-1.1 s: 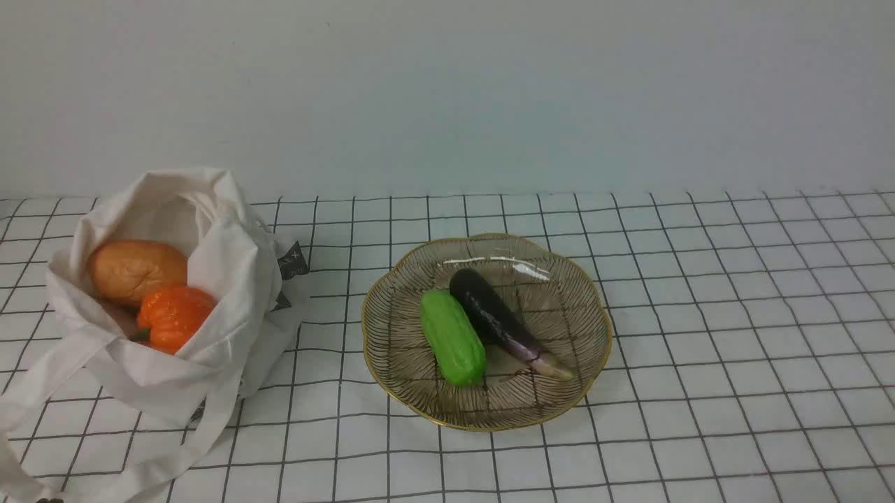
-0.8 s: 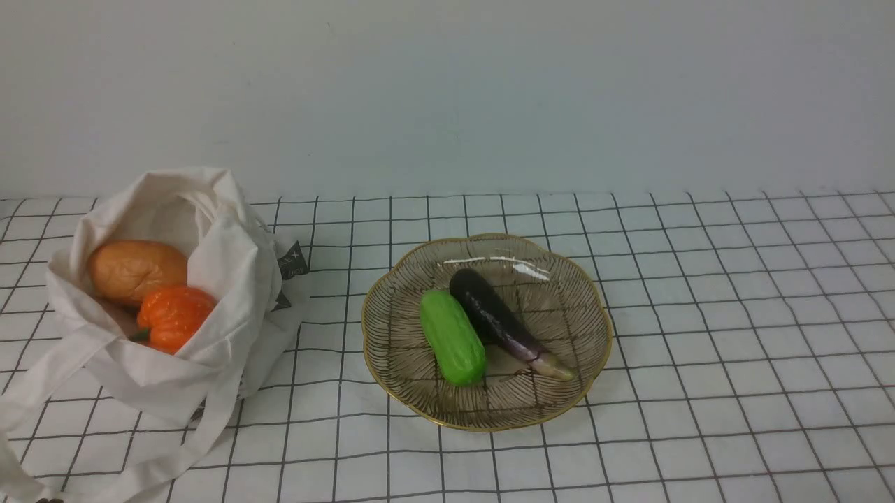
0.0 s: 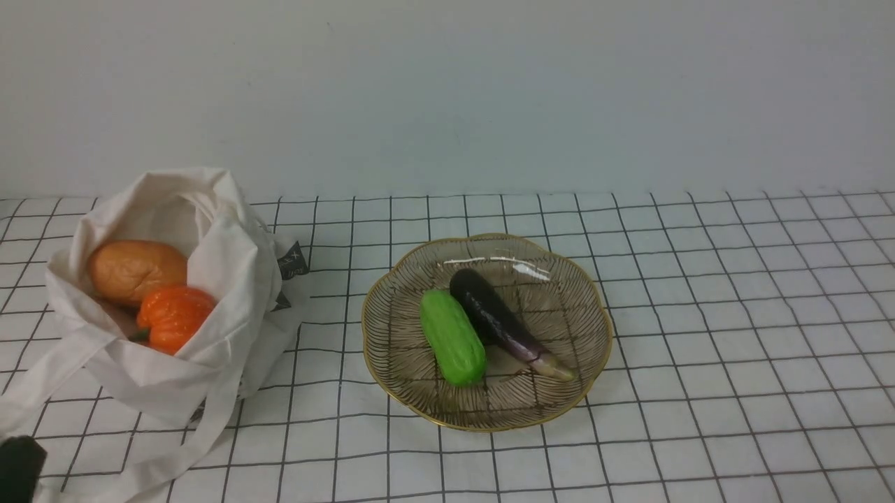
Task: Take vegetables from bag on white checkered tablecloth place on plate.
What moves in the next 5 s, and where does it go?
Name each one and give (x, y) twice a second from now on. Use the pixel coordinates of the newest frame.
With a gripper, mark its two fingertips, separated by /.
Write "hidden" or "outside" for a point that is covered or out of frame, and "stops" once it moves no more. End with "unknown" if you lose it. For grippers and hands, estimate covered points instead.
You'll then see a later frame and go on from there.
orange pumpkin: (176, 320) (178, 320) (176, 320) (174, 322) (169, 324) (160, 296) (203, 233) (380, 312) (421, 323) (442, 366) (447, 367)
green cucumber: (453, 338) (453, 338) (453, 338) (453, 338) (453, 338) (453, 338) (453, 338) (453, 338) (453, 338) (471, 330) (473, 330)
robot's left gripper: (42, 463)/(42, 463) outside (149, 304)/(149, 304) (118, 287)/(167, 290) (134, 319)/(215, 319) (117, 280)/(190, 276) (217, 167)/(289, 166) (399, 282)/(456, 295) (405, 288)/(464, 301) (382, 265)/(439, 273) outside

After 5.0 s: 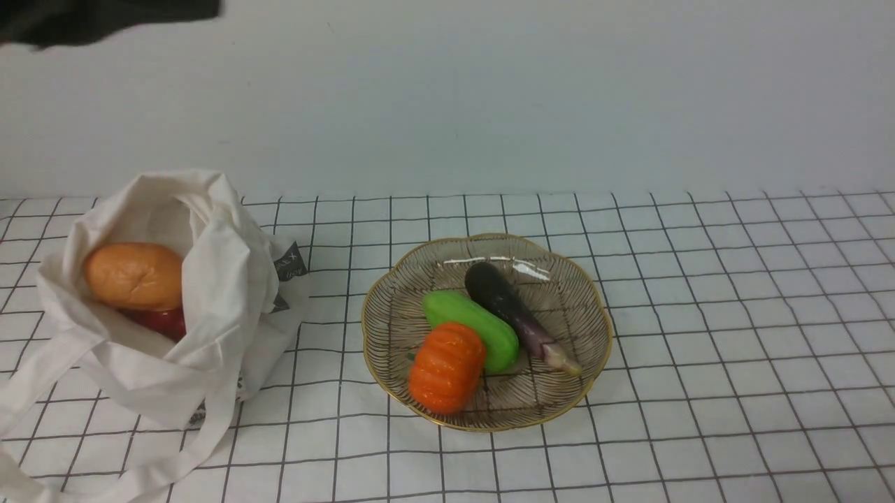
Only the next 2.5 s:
orange pumpkin: (447, 367) (439, 361) (430, 355) stops
robot's left gripper: outside outside outside (2, 431)/(2, 431) outside outside

